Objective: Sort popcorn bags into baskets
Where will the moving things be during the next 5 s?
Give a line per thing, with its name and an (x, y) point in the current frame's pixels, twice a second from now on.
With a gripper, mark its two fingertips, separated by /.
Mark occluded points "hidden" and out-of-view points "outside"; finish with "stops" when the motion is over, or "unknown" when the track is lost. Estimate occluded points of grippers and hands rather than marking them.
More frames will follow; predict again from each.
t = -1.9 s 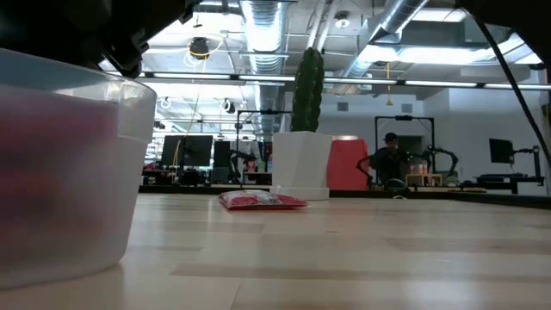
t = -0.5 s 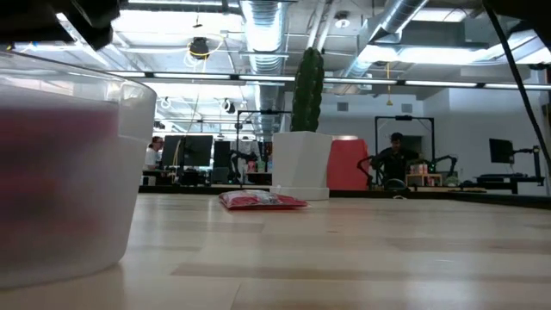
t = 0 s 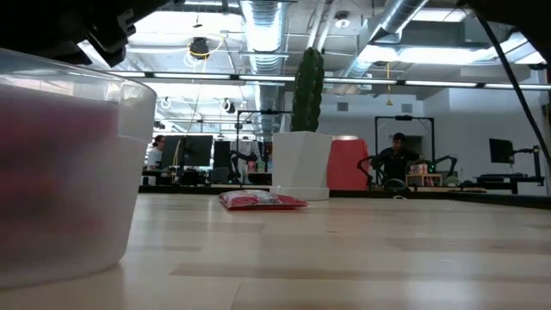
red popcorn bag: (262, 201) (262, 201) (262, 201) (262, 201) (262, 201) (262, 199) (248, 195) (226, 191) hidden hidden hidden
robot's left gripper: (123, 6)/outside (121, 4)/outside (137, 21)/outside (170, 40)/(182, 18) (209, 78)/(221, 59) (212, 88)/(224, 71) (212, 78)/(225, 57) (182, 5)/outside outside outside outside
robot's right gripper: outside outside (305, 75)/(330, 79) (298, 181)/(327, 186) (273, 189)/(300, 196) (270, 197)/(296, 204) (283, 206)/(284, 206) (234, 152)/(235, 152) (172, 9)/(172, 10) outside outside

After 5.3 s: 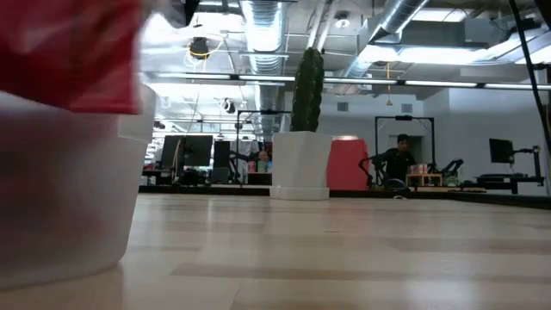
red popcorn bag: (62, 45) (64, 66) (66, 88) (60, 104) (49, 116) (45, 121) stops
robot's left gripper: outside outside outside (103, 0)/outside outside outside (126, 15)/outside (135, 73)/(131, 50) (144, 106)/(138, 84) (139, 99)/(129, 69) (139, 100)/(131, 70)
robot's right gripper: outside outside outside outside/(33, 5) outside outside outside outside/(435, 15) (437, 19)/(426, 39) (430, 44)/(421, 61) (427, 79)/(419, 92)

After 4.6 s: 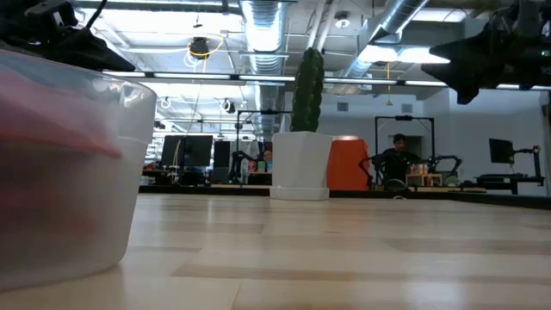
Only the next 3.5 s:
robot's right gripper: (429, 50)/(420, 67) (428, 83)/(420, 96) stops

